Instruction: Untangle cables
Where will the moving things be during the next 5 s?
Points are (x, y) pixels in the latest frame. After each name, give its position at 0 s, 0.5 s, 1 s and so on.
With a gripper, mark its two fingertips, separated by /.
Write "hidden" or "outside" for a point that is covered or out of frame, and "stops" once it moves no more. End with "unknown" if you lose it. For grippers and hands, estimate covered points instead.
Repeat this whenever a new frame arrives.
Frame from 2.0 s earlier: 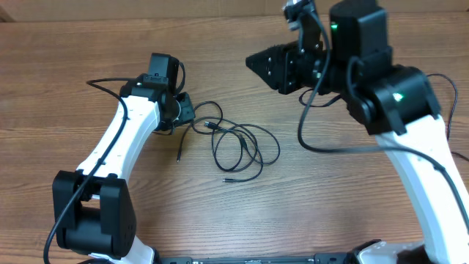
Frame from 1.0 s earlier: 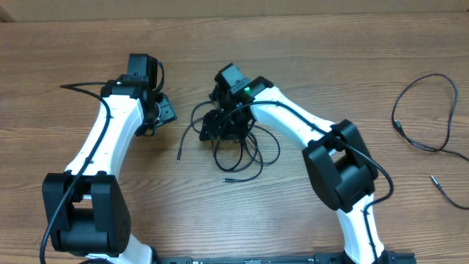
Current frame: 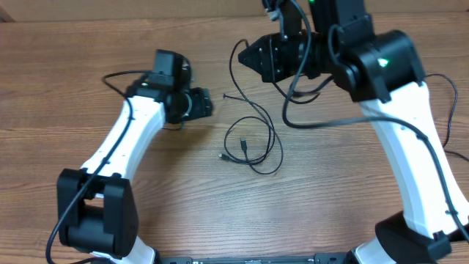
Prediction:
long black cable: (258, 109) (263, 105) (265, 98) (266, 89) (271, 82) (285, 80) (283, 84) (279, 86) (279, 92) (280, 88) (276, 86)
short black cable: (247, 142) (248, 142) (249, 140) (249, 138) (244, 133) (222, 116) (227, 110) (214, 121) (211, 130) (216, 129) (232, 135)
robot's left gripper: (192, 112)/(213, 107) (223, 118)/(249, 119) (248, 130)/(271, 136) (263, 133)/(283, 142) (268, 138)/(268, 138) (233, 97)/(233, 97) (238, 89)/(241, 91) (230, 84)/(250, 93) (223, 104)/(228, 106) (261, 75)/(262, 75) (273, 68)/(274, 68)
robot's right gripper: (243, 58)/(243, 58) (257, 44)/(257, 44) (263, 16)/(263, 16) (265, 11)/(265, 11) outside (362, 39)/(362, 39) (361, 67)/(361, 67) (361, 72)/(361, 72) (367, 71)/(367, 71) (362, 70)/(362, 70) (339, 69)/(339, 69)

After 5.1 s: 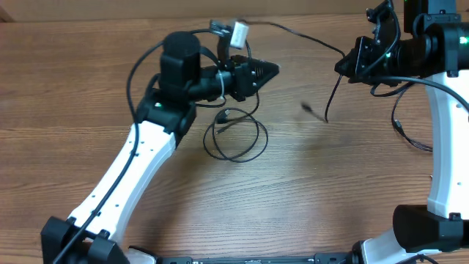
long black cable: (275, 86) (281, 100) (286, 132) (279, 138) (276, 142) (279, 145) (281, 146) (281, 145) (278, 144) stops
robot's left gripper: (276, 69)/(279, 70) (291, 90)/(300, 92) (249, 114)/(277, 117) (214, 116)/(244, 114) (210, 120)/(241, 117) stops
robot's right gripper: (337, 69)/(337, 69) (343, 69)/(343, 69) (343, 92)/(343, 92) (307, 115)/(308, 115) (276, 139)/(280, 140) (276, 146)/(287, 149) (285, 128)/(308, 133) (281, 142)/(297, 147) (269, 143)/(282, 149) (267, 142)/(279, 150) (272, 147)/(272, 147)

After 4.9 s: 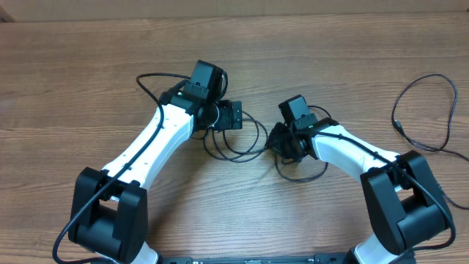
long black cable: (276, 144) (273, 143) (293, 132) (344, 109) (392, 119) (404, 128) (414, 135) stops
robot's left gripper: (210, 122)/(241, 119) (210, 122)/(241, 119) (209, 122)/(241, 119) (209, 122)/(241, 119) (209, 122)/(241, 119) (209, 122)/(241, 119) (192, 125)/(224, 122) (193, 121)/(221, 117) (211, 126)/(215, 126) (223, 124)/(223, 124) (248, 99)/(249, 99)
robot's right gripper: (271, 146)/(273, 147) (271, 144)/(271, 144) (286, 112)/(286, 112) (397, 65)/(397, 65) outside (452, 74)/(465, 106) (324, 99)/(350, 110) (267, 130)/(290, 133) (270, 130)/(294, 133) (270, 130)/(294, 133) (265, 126)/(288, 130)

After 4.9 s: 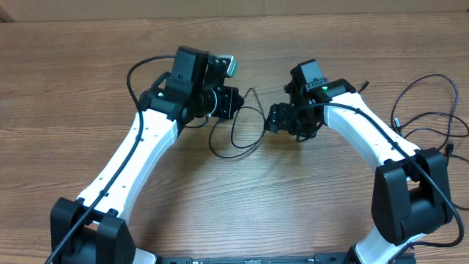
robot's left gripper: (242, 102)/(242, 102) (259, 99)/(259, 99) (220, 112)/(222, 112) (208, 114)/(211, 114) (208, 114)/(211, 114) (208, 115)/(211, 115) (208, 115)/(211, 115) (208, 115)/(211, 115) (208, 115)/(211, 115) (193, 115)/(196, 114) (191, 116)/(194, 116)
robot's right gripper: (267, 127)/(290, 131) (268, 124)/(280, 127) (269, 120)/(284, 122) (267, 121)/(283, 121) (268, 123)/(278, 123) (272, 125)/(273, 125) (269, 131)/(269, 131) (285, 111)/(285, 111) (270, 111)/(284, 112) (266, 122)/(277, 121) (270, 129)/(270, 129)

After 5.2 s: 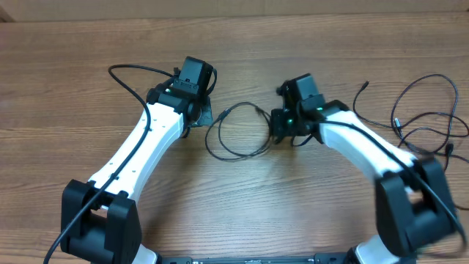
short black cable: (240, 133) (252, 137) (254, 139) (254, 139) (254, 139) (254, 139) (253, 139) (285, 130) (357, 116) (400, 116) (388, 123)
robot's left gripper: (191, 116)/(194, 116) (193, 117)/(195, 117) (193, 127)/(197, 127) (186, 128)/(194, 127) (178, 127)/(186, 125) (178, 127)/(186, 125) (178, 127)/(186, 126) (177, 129)/(186, 127) (178, 130)/(187, 128) (180, 129)/(189, 127) (172, 130)/(198, 124)
robot's right gripper: (272, 125)/(272, 125) (311, 134)/(311, 134) (283, 134)/(302, 140) (268, 145)/(285, 151) (265, 140)/(277, 146) (260, 141)/(272, 145) (265, 143)/(266, 143) (292, 123)/(292, 123) (468, 79)/(468, 79) outside (393, 57)/(425, 80)

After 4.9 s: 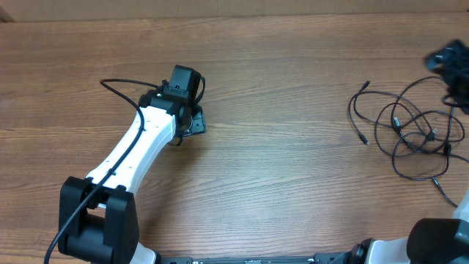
robot's left gripper: (173, 130)/(197, 125) (149, 126)/(178, 117) (129, 162)/(163, 148) (133, 177)/(167, 164) (120, 170)/(159, 159) (119, 173)/(158, 164) stops
robot's right gripper: (418, 58)/(447, 86) (318, 81)/(354, 86) (307, 111)/(344, 114) (314, 132)/(351, 136) (333, 138)/(373, 142) (345, 146)/(386, 149) (345, 147)/(386, 150) (350, 148)/(393, 149) (332, 149)/(371, 139) (333, 146)/(374, 137) (326, 152)/(365, 144)

